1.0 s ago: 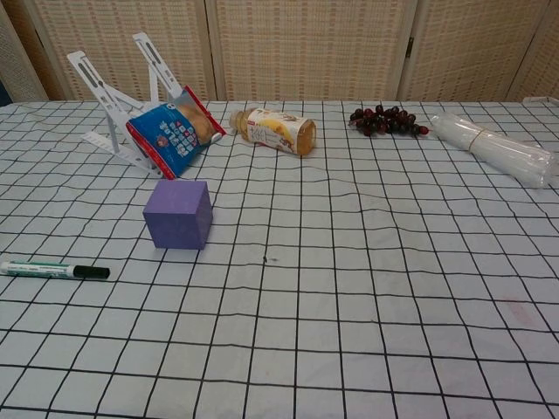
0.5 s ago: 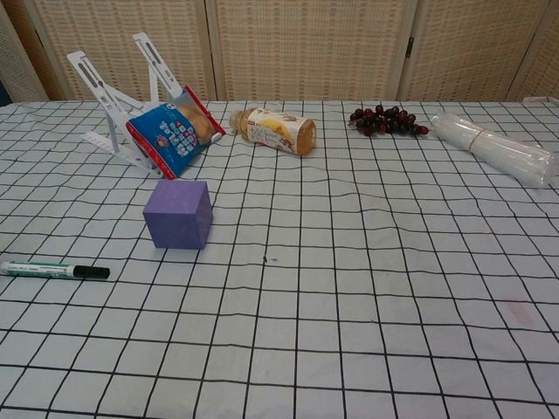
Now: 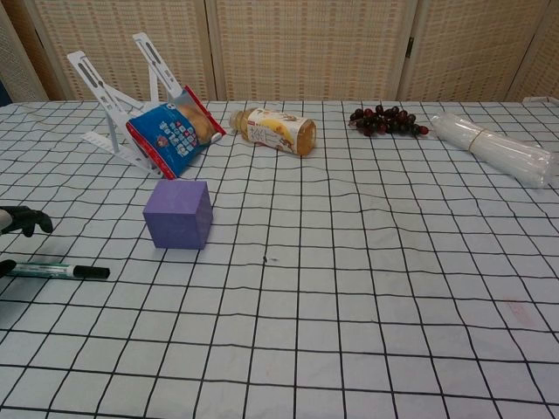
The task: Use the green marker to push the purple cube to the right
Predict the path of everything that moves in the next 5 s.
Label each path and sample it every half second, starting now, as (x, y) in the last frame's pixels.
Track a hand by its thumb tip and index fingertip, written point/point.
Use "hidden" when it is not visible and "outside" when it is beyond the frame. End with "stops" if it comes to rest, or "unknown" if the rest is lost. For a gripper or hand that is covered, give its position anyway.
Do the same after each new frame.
green marker with black cap: (54, 271) (59, 264) (59, 266) (59, 261) (48, 218) (70, 198) (116, 200) (157, 202) (198, 212) (237, 225) (279, 237)
purple cube: (179, 214) (179, 214) (179, 214) (179, 214) (179, 214) (179, 214) (186, 215) (224, 222) (267, 234) (309, 247) (353, 259)
silver robot hand with black fingers: (12, 264)/(48, 230) (33, 272)/(59, 250) (27, 275)/(50, 256) (31, 271)/(47, 253) (20, 225)/(36, 209) (43, 204)/(59, 190) (89, 205)/(104, 190) (129, 206)/(143, 192) (166, 214)/(181, 200) (202, 224)/(218, 210) (238, 232)/(256, 219)

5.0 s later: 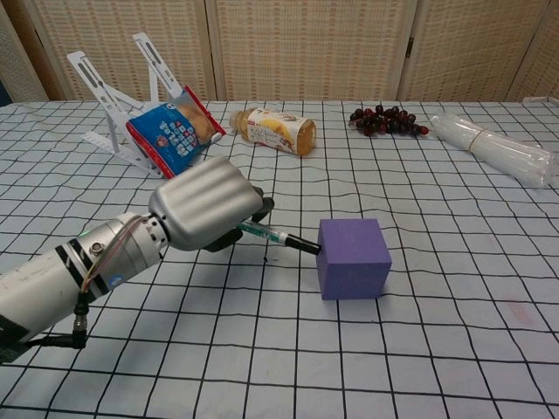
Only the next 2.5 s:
green marker with black cap: (279, 237) (324, 255) (287, 243) (112, 247) (77, 243) (77, 242)
purple cube: (353, 259) (398, 268) stops
silver robot hand with black fingers: (238, 232)/(256, 219) (280, 249)/(298, 236) (245, 237)/(263, 224) (79, 251)/(95, 236) (32, 259)/(74, 219) outside

